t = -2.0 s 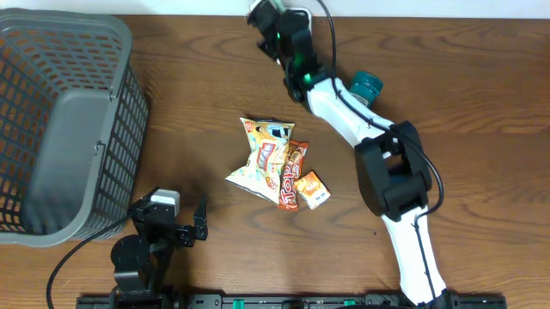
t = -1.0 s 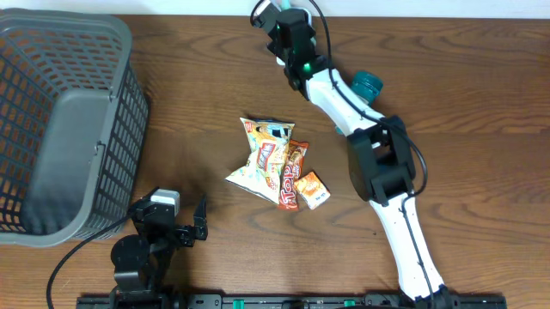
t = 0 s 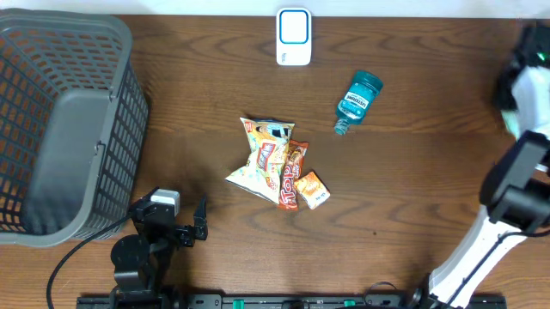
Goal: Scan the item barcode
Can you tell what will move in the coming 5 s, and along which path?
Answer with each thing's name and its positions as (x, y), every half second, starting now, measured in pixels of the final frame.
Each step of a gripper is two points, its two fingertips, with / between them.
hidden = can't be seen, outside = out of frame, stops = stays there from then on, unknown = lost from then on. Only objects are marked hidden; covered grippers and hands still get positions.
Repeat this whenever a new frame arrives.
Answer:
pale green wipes packet: (519, 122) (519, 145) (513, 144) stops
robot's right gripper: (530, 108)/(530, 108) (505, 127)/(544, 147) (471, 110)/(503, 138) (399, 80)/(438, 101) (357, 89)/(399, 101) (350, 97)/(393, 108) (350, 115)/(388, 126) (310, 122)/(335, 134) (318, 113)/(346, 128) (332, 112)/(352, 123) (337, 123)/(346, 127)

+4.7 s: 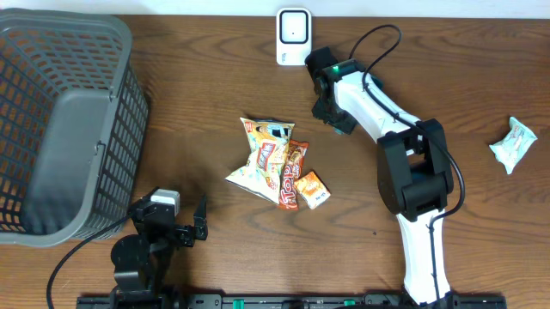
teal mouthwash bottle: (357, 101) (357, 115) (357, 129) (347, 147) (335, 167) (333, 171) (333, 171) (333, 171) (339, 168) (346, 166) (349, 159)
robot's right gripper: (331, 117)/(349, 126) (342, 132)/(349, 135) (349, 141)/(358, 144) (348, 131)/(356, 135) (350, 123)/(368, 130) (352, 125)/(378, 130) (351, 122)/(395, 117) (316, 155)/(358, 144) (328, 172)/(347, 169) (335, 161)/(347, 164) (356, 148)/(362, 158)

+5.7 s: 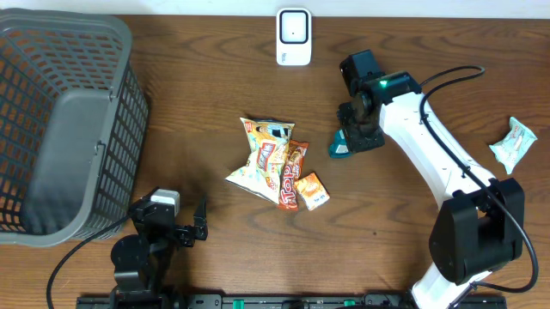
teal mouthwash bottle: (345, 141) (345, 141) (345, 141) (345, 141) (345, 141) (345, 141) (345, 141) (345, 141) (345, 141) (340, 137) (333, 133)
robot's right gripper: (347, 127)/(353, 146) (340, 125)/(347, 146) (349, 117)/(366, 143) (352, 130)/(390, 113) (353, 143)/(376, 104) (347, 144)/(365, 110) (348, 144)/(363, 111) (346, 144)/(359, 110) (345, 147)/(356, 114) (344, 139)/(349, 124) (343, 139)/(348, 124)

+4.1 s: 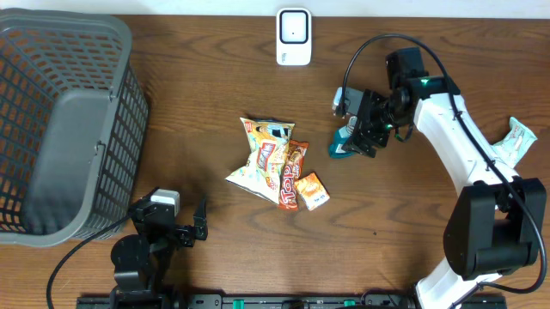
teal mouthwash bottle: (345, 141) (339, 136) (332, 132) (327, 130) (326, 130) (326, 130) (332, 126) (334, 132) (319, 170) (324, 164) (328, 123)
robot's right gripper: (344, 148)/(354, 114) (345, 133)/(346, 130) (342, 146)/(353, 117) (343, 136)/(365, 103) (319, 129)/(339, 96) (314, 132)/(330, 108) (320, 119)/(326, 111) (330, 113)/(339, 104) (319, 153)/(325, 147) (330, 143)/(338, 138) (323, 102)/(335, 97)

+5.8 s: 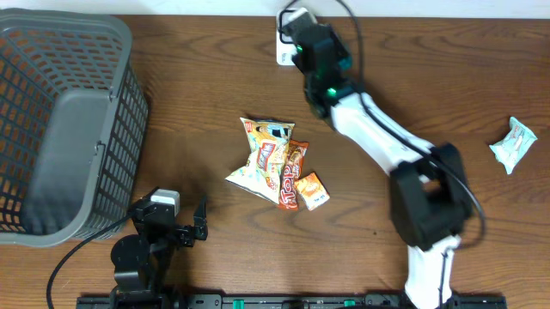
teal mouthwash bottle: (333, 57) (314, 32) (304, 21) (308, 26) hidden hidden (530, 120) hidden (530, 120) stops
yellow and white snack bag: (262, 160) (262, 160) (262, 160) (262, 160) (262, 160) (262, 160) (262, 160) (262, 160) (262, 160) (273, 164) (282, 161)
red candy bar: (293, 175) (293, 175) (293, 175) (293, 175) (293, 175) (293, 175) (293, 175) (293, 175) (293, 175) (304, 179) (316, 181)
small orange and white pack: (312, 191) (312, 191) (312, 191) (312, 191) (312, 191) (312, 191) (312, 191) (312, 191) (312, 191) (324, 195) (331, 198)
robot's right gripper: (312, 31)/(322, 24) outside (275, 12)/(279, 4) (318, 31)/(323, 21) (457, 52)/(469, 47) (518, 78)/(540, 78) (514, 39)/outside (377, 22)/(421, 28) (234, 126)/(276, 125) (250, 153)/(280, 151) (298, 157)/(298, 157)

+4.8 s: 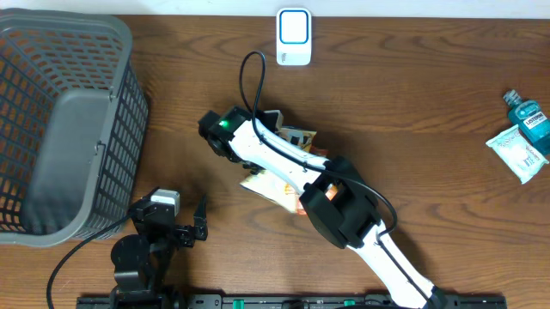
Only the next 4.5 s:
yellow and white snack bag: (279, 167) (287, 152) (262, 146) (237, 140) (234, 139) (251, 137) (283, 116) (266, 68) hidden (292, 19)
red candy bar: (311, 181) (322, 181) stops
robot's right gripper: (283, 158)/(290, 158) (290, 142)/(290, 142) (236, 154)/(236, 154) (216, 133)/(216, 134) (217, 129)/(217, 129) (239, 141)/(240, 141) (279, 112)/(279, 112) (261, 52)/(261, 52) (253, 1)/(254, 1) outside

